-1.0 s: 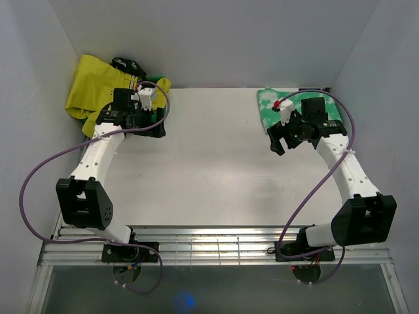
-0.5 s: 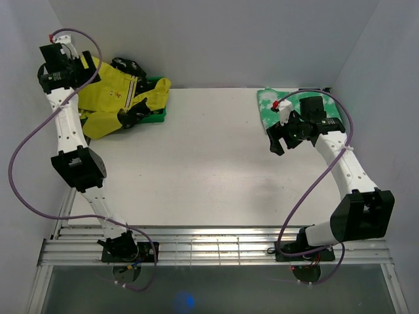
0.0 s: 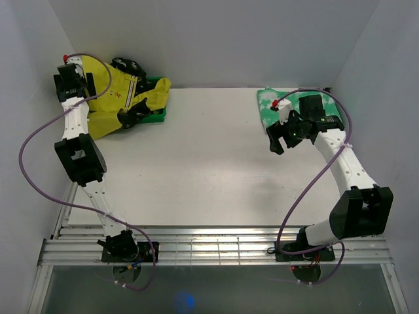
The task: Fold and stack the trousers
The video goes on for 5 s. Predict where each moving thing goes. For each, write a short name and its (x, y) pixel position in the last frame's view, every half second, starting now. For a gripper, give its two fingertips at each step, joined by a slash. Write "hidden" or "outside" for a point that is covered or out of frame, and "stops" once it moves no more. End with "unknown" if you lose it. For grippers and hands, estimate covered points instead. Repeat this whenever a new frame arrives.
yellow trousers: (110, 97) (110, 97) (109, 93) (107, 88) (119, 89) (168, 104) (218, 119) (206, 137) (194, 146) stops
robot's left gripper: (66, 96)/(87, 94) (64, 94)/(85, 95) (74, 95)/(91, 96) (85, 88)/(85, 88) (80, 11)/(80, 11) (200, 11)/(200, 11) (217, 63)/(217, 63) (167, 115)/(167, 115) (140, 133)/(155, 133) (186, 158)/(188, 179) (182, 183)/(183, 200)
robot's right gripper: (271, 149)/(286, 138) (273, 151)/(288, 140) (275, 147)/(290, 137) (275, 148)/(291, 138) (271, 145)/(287, 136) (268, 140)/(284, 129) (274, 148)/(291, 134) (272, 164)/(287, 150) (265, 167)/(277, 154) (258, 158)/(269, 147) (255, 156)/(265, 148)

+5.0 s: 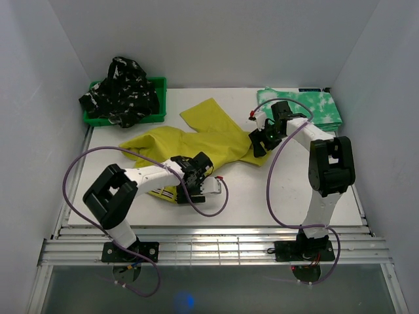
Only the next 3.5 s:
yellow trousers: (192, 148) (217, 154) (192, 147) (177, 146) (181, 149) (187, 153) (203, 157) (204, 165)
robot's left gripper: (182, 183)/(183, 200) (221, 162)/(221, 162) (163, 103)/(163, 103) (120, 142)/(120, 142) (120, 151)/(120, 151) (118, 151)/(119, 151) (121, 150)/(122, 150) (112, 155)/(119, 152)
robot's right gripper: (255, 156)/(265, 148) (266, 154)/(268, 152) (286, 140)/(290, 137) (255, 156)/(261, 148) (228, 143)/(239, 137) (235, 143)/(235, 143) (289, 143)/(289, 143) (283, 142)/(284, 141)

